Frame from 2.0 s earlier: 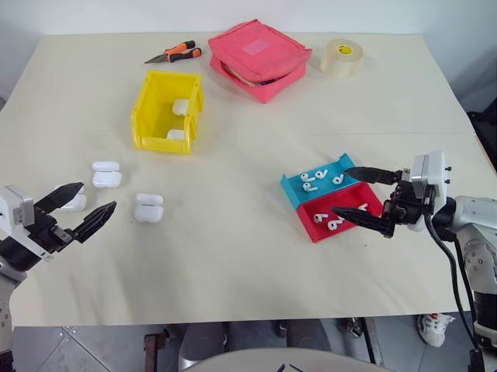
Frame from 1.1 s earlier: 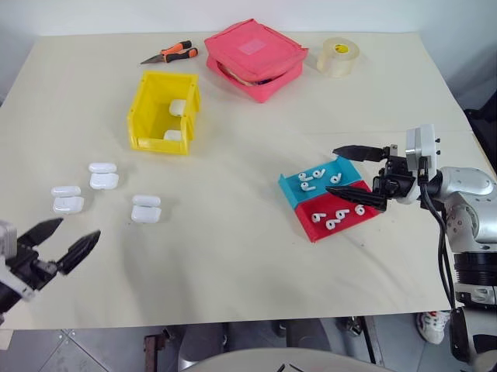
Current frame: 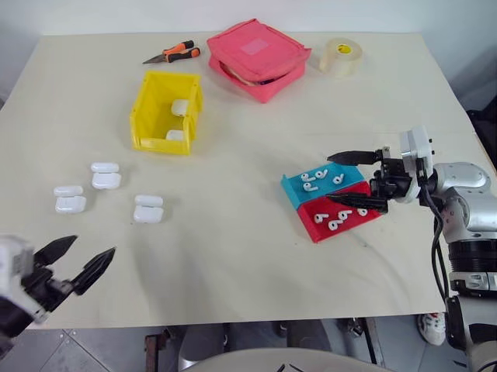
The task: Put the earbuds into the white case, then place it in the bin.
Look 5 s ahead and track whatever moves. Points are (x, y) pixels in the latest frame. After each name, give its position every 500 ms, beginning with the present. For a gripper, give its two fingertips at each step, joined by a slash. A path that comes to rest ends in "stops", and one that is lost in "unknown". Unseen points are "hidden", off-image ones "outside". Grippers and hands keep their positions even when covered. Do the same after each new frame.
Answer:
white earbud charging case: (148, 208) (148, 208) (148, 208) (148, 208) (148, 208) (151, 207) (175, 156) (255, 112) (292, 160) (295, 192) (294, 201)
left gripper: (78, 236)/(116, 247) (121, 226)/(155, 236) (134, 221)/(165, 229) (133, 214)/(161, 222) (146, 205)/(171, 213) (148, 202)/(169, 211) (164, 153)/(190, 167) (246, 102)/(268, 130) (284, 146)/(303, 179) (286, 178)/(306, 210) (285, 188)/(305, 220)
right gripper: (327, 159)/(325, 196) (325, 168)/(324, 207) (327, 171)/(326, 210) (328, 177)/(327, 215) (328, 180)/(327, 219) (329, 180)/(326, 217) (332, 175)/(327, 213) (344, 183)/(334, 220) (359, 186)/(340, 223) (366, 200)/(347, 232) (371, 220)/(358, 245)

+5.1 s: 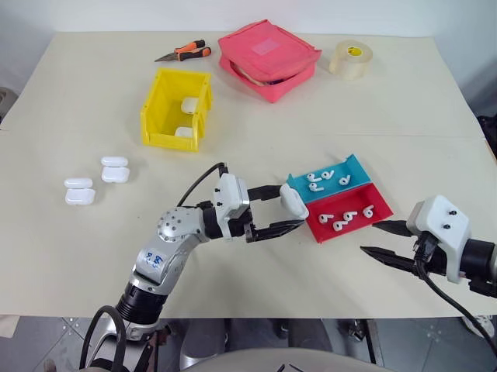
white earbud charging case: (294, 202) (291, 206) (285, 200) (284, 200) (287, 202) (288, 202) (288, 202) (291, 202) stops
left gripper: (285, 190)/(305, 222) (283, 193)/(302, 224) (277, 188)/(297, 218) (275, 189)/(297, 217) (278, 190)/(301, 219) (279, 190)/(301, 220) (279, 190)/(301, 220) stops
right gripper: (372, 224)/(360, 247) (367, 235)/(358, 257) (338, 220)/(334, 237) (334, 222)/(332, 239) (335, 218)/(335, 235) (334, 218)/(334, 233) (335, 218)/(334, 224) (351, 208)/(349, 222) (353, 205)/(351, 225) (348, 203)/(349, 224) (344, 202)/(346, 224)

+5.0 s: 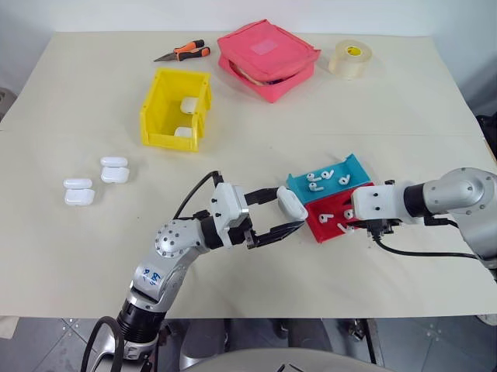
white earbud charging case: (292, 205) (291, 204) (291, 203) (292, 202) (290, 206) (287, 212) (286, 213) (290, 208) (284, 198) (272, 180) (264, 169)
white earbud: (350, 213) (350, 212) (348, 207) (332, 191) (310, 188) (289, 190) (286, 197) (291, 195) (287, 188) (274, 170) (265, 160)
left gripper: (283, 191)/(305, 222) (282, 191)/(304, 222) (282, 190)/(303, 221) (284, 189)/(304, 220) (284, 191)/(300, 228) (282, 195)/(296, 236) (281, 195)/(295, 237) (284, 190)/(299, 231) (285, 181)/(295, 219) (278, 164)/(284, 200) (269, 153)/(277, 188)
right gripper: (344, 202)/(346, 224) (344, 204)/(346, 219) (342, 202)/(342, 212) (328, 185)/(326, 195) (308, 180)/(303, 192) (290, 182)/(283, 194) (285, 188)/(280, 201) (290, 186)/(286, 200) (294, 182)/(291, 198) (323, 173)/(318, 190) (360, 173)/(349, 195)

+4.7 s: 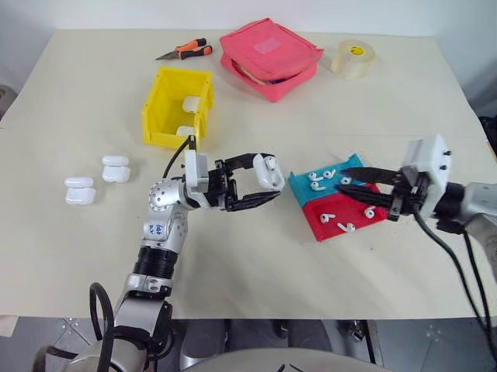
white earbud charging case: (269, 173) (262, 167) (255, 161) (255, 163) (254, 165) (253, 167) (252, 167) (251, 169) (258, 179) (269, 181) (270, 177)
white earbud: (269, 164) (262, 158) (255, 153) (254, 154) (253, 156) (252, 158) (252, 158) (251, 161) (258, 170) (272, 169) (274, 165)
white earbud: (314, 177) (314, 177) (314, 177) (314, 177) (314, 177) (314, 177) (310, 175) (306, 155) (294, 143) (271, 173) (271, 172)
left gripper: (274, 157)/(280, 192) (266, 151)/(275, 186) (257, 145)/(269, 179) (256, 146)/(269, 180) (254, 148)/(269, 181) (254, 150)/(269, 183) (252, 150)/(268, 183) (252, 154)/(266, 186) (261, 164)/(271, 197) (276, 164)/(281, 202) (280, 160)/(283, 199)
right gripper: (341, 171)/(335, 187) (373, 174)/(359, 200) (405, 177)/(384, 214) (345, 160)/(334, 186) (320, 162)/(314, 181) (314, 165)/(307, 182) (309, 170)/(306, 178) (305, 150)/(301, 160) (294, 138)/(288, 150) (273, 167)/(265, 180) (273, 166)/(265, 178)

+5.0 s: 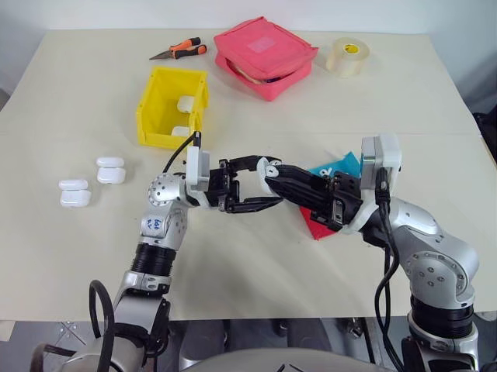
white earbud charging case: (270, 177) (269, 177) (269, 176) (269, 175) (269, 175) (269, 166) (267, 168) (276, 187) (285, 185) (264, 143) (184, 85)
white earbud: (274, 165) (273, 165) (273, 165) (273, 166) (273, 166) (272, 157) (269, 160) (279, 179) hidden hidden hidden
white earbud: (271, 172) (274, 175) (276, 177) (276, 177) (276, 177) (277, 172) (274, 175) (283, 194) hidden hidden hidden
left gripper: (280, 160)/(283, 199) (278, 160)/(282, 198) (277, 160)/(281, 197) (277, 160)/(280, 196) (276, 160)/(280, 196) (276, 150)/(282, 188) (272, 152)/(278, 188) (275, 170)/(283, 205) (282, 169)/(290, 204) (257, 128)/(273, 158) (171, 79)/(201, 93)
right gripper: (273, 166)/(265, 178) (277, 169)/(268, 182) (279, 171)/(270, 184) (278, 172)/(270, 184) (278, 172)/(270, 184) (283, 179)/(270, 195) (302, 177)/(292, 193) (303, 160)/(300, 166) (276, 182)/(276, 186) (317, 170)/(316, 174) (361, 171)/(348, 205)

